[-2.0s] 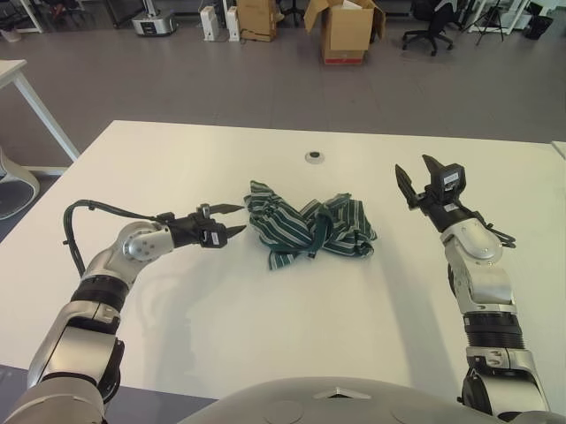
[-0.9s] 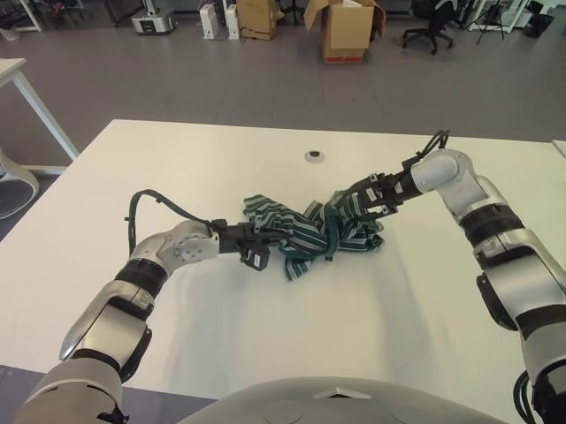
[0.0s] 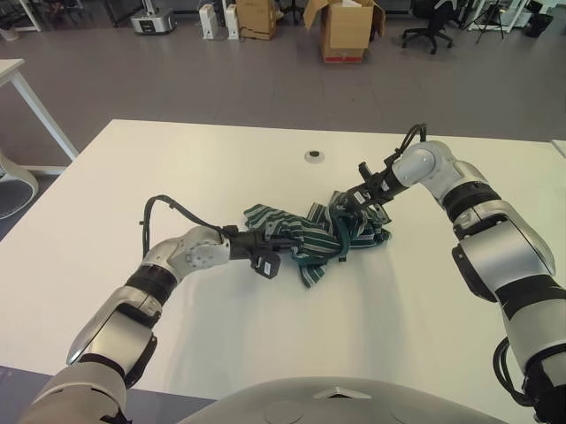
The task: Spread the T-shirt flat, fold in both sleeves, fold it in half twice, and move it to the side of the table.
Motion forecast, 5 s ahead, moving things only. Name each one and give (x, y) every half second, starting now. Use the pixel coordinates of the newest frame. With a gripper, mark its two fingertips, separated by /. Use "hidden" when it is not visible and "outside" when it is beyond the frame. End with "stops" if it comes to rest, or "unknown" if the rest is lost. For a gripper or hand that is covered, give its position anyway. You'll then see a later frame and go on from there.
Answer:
green striped T-shirt: (320, 232) (334, 148) (370, 150) (349, 222) (324, 278) (327, 268) (326, 269) (325, 268) (325, 268) (330, 269) (354, 272)
left gripper: (301, 242)/(296, 246) (257, 90)/(257, 97) (236, 26)/(236, 34) (241, 74)/(241, 84) (273, 171)/(273, 176) (272, 170)/(273, 174) (270, 206)/(273, 211) (257, 208)/(261, 215) (266, 204)/(268, 207) (250, 193)/(252, 200) (253, 203)/(256, 217)
right gripper: (343, 209)/(339, 204) (421, 67)/(422, 59) outside (433, 126)/(436, 116) (384, 179)/(387, 175) (371, 149)/(369, 144) (378, 190)/(384, 184) (387, 202)/(388, 195) (377, 166)/(382, 159) (395, 225)/(398, 220) (432, 246)/(437, 241)

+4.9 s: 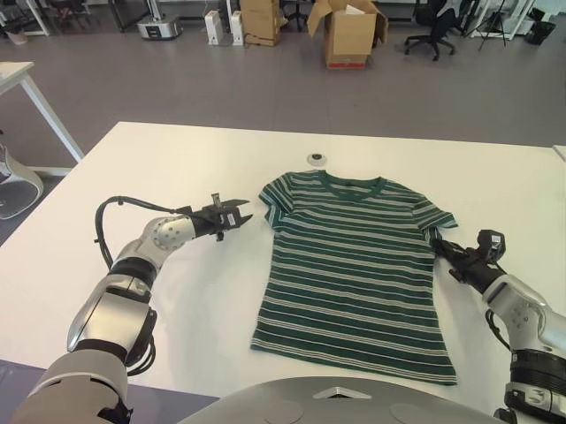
green striped T-shirt: (354, 272) (355, 271) (356, 270) (357, 269) (366, 269) (378, 274) (387, 274) (361, 274) (345, 275) stops
left gripper: (250, 201)/(253, 215) (264, 214)/(267, 229) (279, 228)/(281, 242) (287, 242)/(291, 260) (290, 244)/(294, 261) (292, 247)/(294, 263) (258, 229)/(262, 244) (275, 191)/(278, 207) (268, 194)/(271, 205) (252, 208)/(255, 215) (245, 205)/(249, 210)
right gripper: (431, 245)/(434, 240) (440, 251)/(446, 246) (448, 257)/(458, 252) (460, 257)/(471, 254) (435, 240)/(441, 235) (458, 254)/(462, 248) (419, 207)/(429, 202) (361, 219)/(367, 214) (350, 201)/(355, 196) (377, 190)/(381, 187) (390, 199)/(394, 195)

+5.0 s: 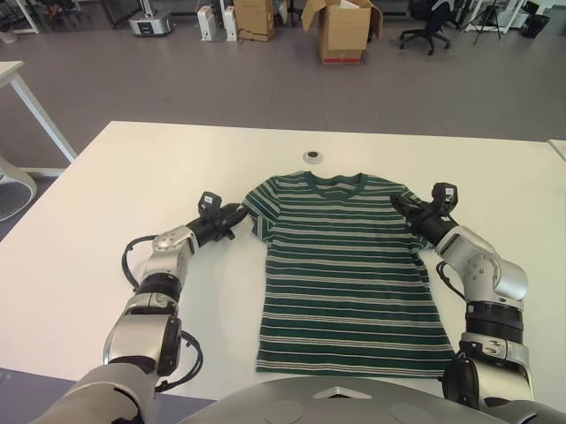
green striped T-shirt: (345, 275) (333, 268) (324, 264) stops
left gripper: (245, 205)/(249, 210) (229, 194)/(232, 198) (241, 184)/(244, 187) (281, 186)/(283, 189) (266, 165)/(268, 169) (250, 144)/(252, 149) (245, 135)/(247, 140) (246, 135)/(248, 140) (247, 137)/(249, 142) (247, 140)/(249, 144) (249, 144)/(251, 149)
right gripper: (390, 199)/(394, 195) (391, 209)/(395, 206) (390, 214)/(395, 211) (390, 218)/(394, 214) (399, 211)/(402, 207) (408, 204)/(411, 201) (414, 200)/(417, 197) (415, 199)/(418, 196) (412, 195)/(415, 192) (404, 183)/(407, 180) (359, 188)/(362, 184)

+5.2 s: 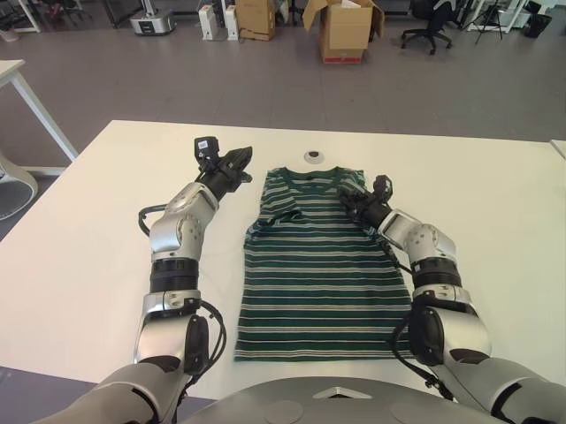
green striped T-shirt: (323, 267) (323, 267) (323, 267) (321, 269) (319, 270) (295, 291) (282, 277) (278, 246) (267, 227) (265, 234) (264, 237)
left gripper: (250, 146)/(252, 151) (246, 161)/(253, 174) (221, 304)/(211, 329) (238, 313)/(231, 330) (254, 322)/(250, 331) (237, 367)/(233, 374) (226, 316)/(225, 322) (215, 246)/(216, 251) (190, 219)/(192, 223) (182, 231)/(184, 234) (256, 185)/(260, 201)
right gripper: (337, 192)/(341, 188) (396, 172)/(404, 166) (433, 320)/(427, 295) (411, 329)/(409, 312) (389, 337)/(390, 329) (388, 355)/(388, 346) (376, 265)/(377, 258) (344, 184)/(346, 180) (309, 159)/(311, 155) (309, 133)/(310, 129) (352, 125)/(352, 120)

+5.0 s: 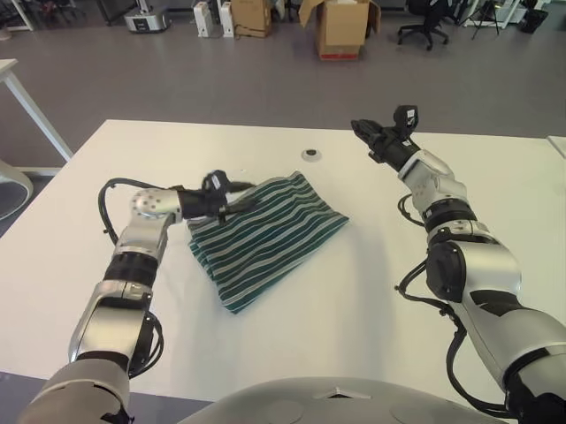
green striped T-shirt: (264, 237) (276, 286) (294, 286) (307, 276) (315, 267) (315, 267) (316, 268) (315, 268) (313, 263) (311, 258) (302, 250)
left gripper: (256, 185)/(260, 201) (276, 259)/(275, 270) (264, 213)/(272, 224) (281, 254)/(288, 270) (276, 248)/(278, 267) (249, 259)/(242, 283) (274, 286)/(264, 306) (285, 289)/(275, 299) (282, 263)/(276, 270) (278, 237)/(277, 242) (264, 220)/(263, 223)
right gripper: (352, 125)/(352, 120) (369, 141)/(378, 139) (337, 283)/(341, 269) (345, 255)/(348, 243) (359, 256)/(363, 241) (376, 304)/(378, 282) (367, 313)/(360, 293) (355, 307)/(347, 296) (355, 277)/(351, 269) (355, 248)/(355, 242) (353, 204)/(356, 200)

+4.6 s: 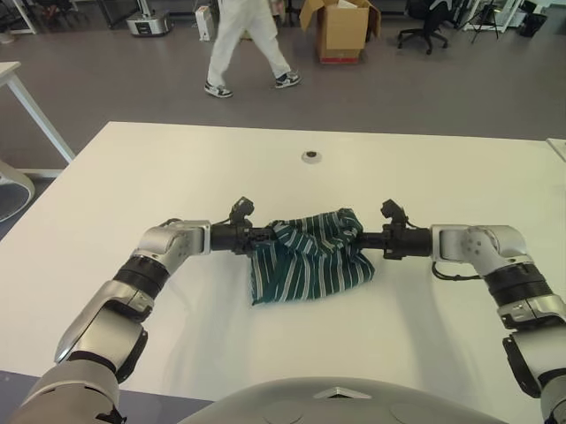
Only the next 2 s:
green striped T-shirt: (310, 257) (300, 248) (268, 240) (206, 234) (143, 228)
left gripper: (278, 231)/(278, 236) (261, 217)/(259, 220) (244, 193)/(243, 196) (230, 155)/(232, 157) (215, 117)/(221, 118)
right gripper: (355, 242)/(356, 237) (353, 195)/(356, 191) (361, 162)/(366, 159) (384, 150)/(389, 148) (407, 139)/(412, 137)

